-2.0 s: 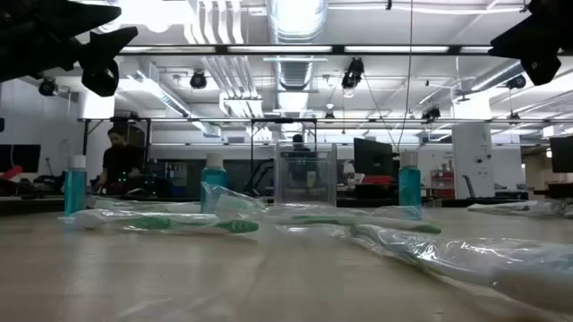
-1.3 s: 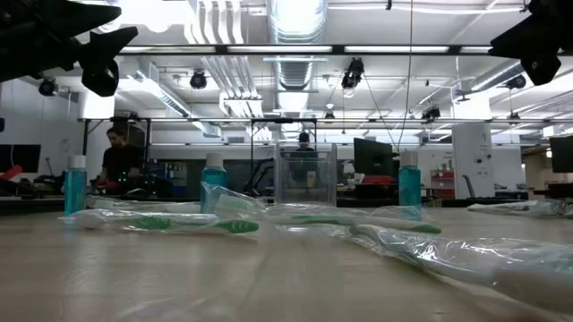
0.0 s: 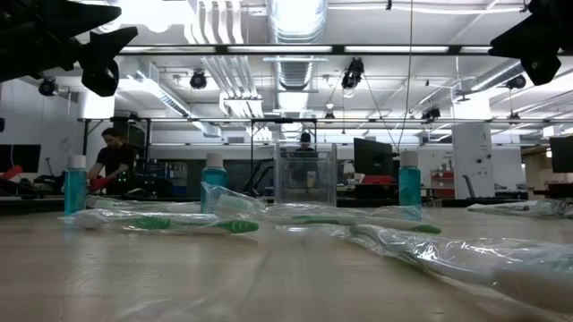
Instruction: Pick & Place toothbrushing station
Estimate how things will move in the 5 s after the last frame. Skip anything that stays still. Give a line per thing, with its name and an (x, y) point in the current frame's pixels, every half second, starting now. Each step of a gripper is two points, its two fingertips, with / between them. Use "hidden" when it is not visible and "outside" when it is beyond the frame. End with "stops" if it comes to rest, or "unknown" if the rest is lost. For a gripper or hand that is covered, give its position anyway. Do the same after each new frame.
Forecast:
robot's left gripper: (137, 39)/(124, 22) (137, 39)/(124, 22) (137, 39)/(124, 22) (141, 72)/(130, 58) (137, 70)/(132, 58) (138, 95)/(138, 83) (130, 88)/(132, 75) (113, 119)/(122, 107) (81, 126)/(97, 113) (97, 111)/(101, 101) (98, 107)/(100, 100)

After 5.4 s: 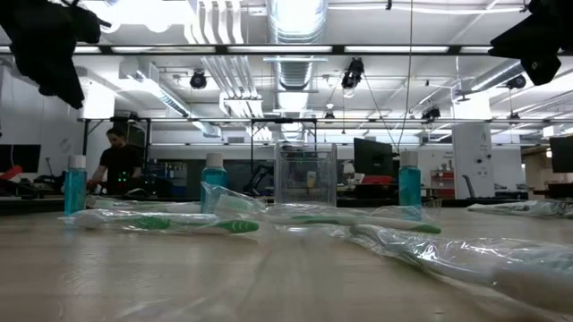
robot's left gripper: (82, 109)/(84, 105) (75, 128)/(77, 129) (44, 128)/(59, 128) (81, 117)/(96, 116) (70, 120)/(92, 119) (69, 142)/(92, 143) (76, 150)/(99, 152) (79, 148)/(102, 151) (73, 153)/(98, 155) (70, 162)/(96, 166) (74, 162)/(95, 165)

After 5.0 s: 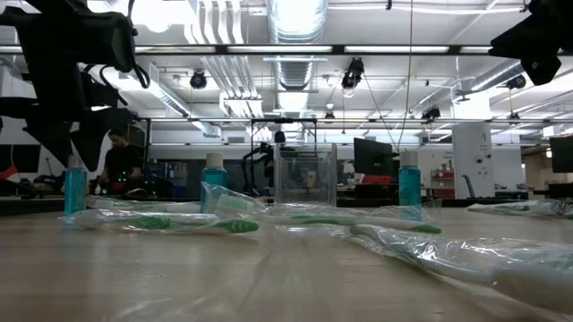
blue mouthwash bottle: (76, 188) (76, 188) (77, 186) (113, 159) (184, 113) (230, 90) (270, 89) (279, 117) (279, 143) (278, 147) (292, 177)
clear plastic container: (305, 178) (305, 178) (305, 178) (305, 178) (305, 178) (305, 178) (305, 178) (299, 178) (289, 178) stops
robot's left gripper: (74, 162)/(95, 165) (77, 164)/(92, 166) (80, 164)/(91, 166) (114, 136)/(124, 135) (187, 92)/(193, 87) (226, 55)/(226, 46) (267, 72)/(267, 63) (274, 105)/(275, 97) (274, 125)/(276, 118) (274, 125)/(275, 115) (277, 121)/(277, 111)

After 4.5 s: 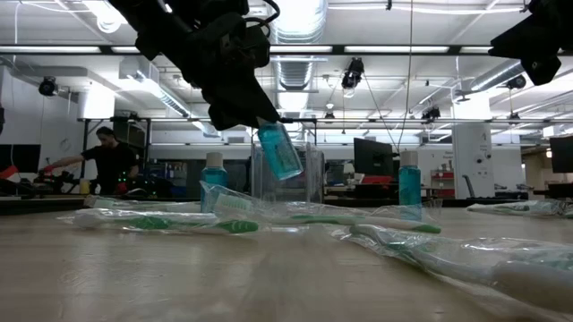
blue mouthwash bottle: (278, 147) (292, 177) stops
blue mouthwash bottle: (214, 185) (214, 185) (214, 185) (214, 185) (214, 185) (214, 185) (214, 185) (214, 185) (215, 184) (222, 174) (247, 129)
robot's left gripper: (274, 125)/(275, 115) (277, 121)/(277, 111) (262, 104)/(266, 94) (229, 127)/(239, 115) (210, 141)/(223, 132) (213, 152)/(222, 143) (212, 158)/(220, 150) (214, 157)/(220, 151) (214, 157)/(219, 152) (222, 147)/(226, 143) (245, 93)/(248, 86)

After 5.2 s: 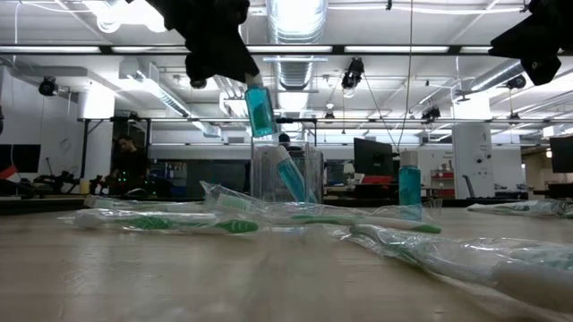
blue mouthwash bottle: (259, 106) (272, 106) (277, 113) (282, 109) (285, 112) (287, 122) (287, 134) (282, 158) (279, 174) (278, 177) (278, 179)
robot's left gripper: (251, 79)/(254, 71) (264, 79)/(266, 70) (270, 94)/(273, 85) (279, 78)/(281, 69) (278, 95)/(280, 89) (282, 98)/(285, 91) (282, 106)/(285, 100) (280, 126)/(283, 120) (274, 140)/(277, 134) (273, 141)/(278, 132) (283, 95)/(289, 84)

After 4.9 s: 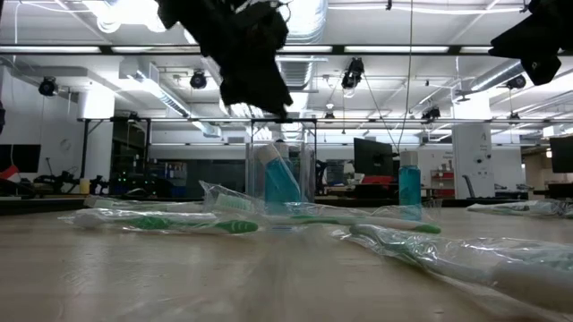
wrapped green toothbrush: (163, 222) (163, 222) (163, 222) (163, 222) (163, 222) (163, 222) (163, 222) (166, 223) (162, 222) (168, 197) (183, 98)
robot's left gripper: (282, 112)/(288, 101) (269, 58)/(272, 45) (246, 67)/(249, 53) (219, 87)/(216, 71) (184, 112)/(176, 93) (127, 153)/(118, 139) (103, 189)/(88, 180) (97, 221)/(76, 218) (85, 214)/(79, 213) (82, 188)/(82, 188) (101, 104)/(101, 104)

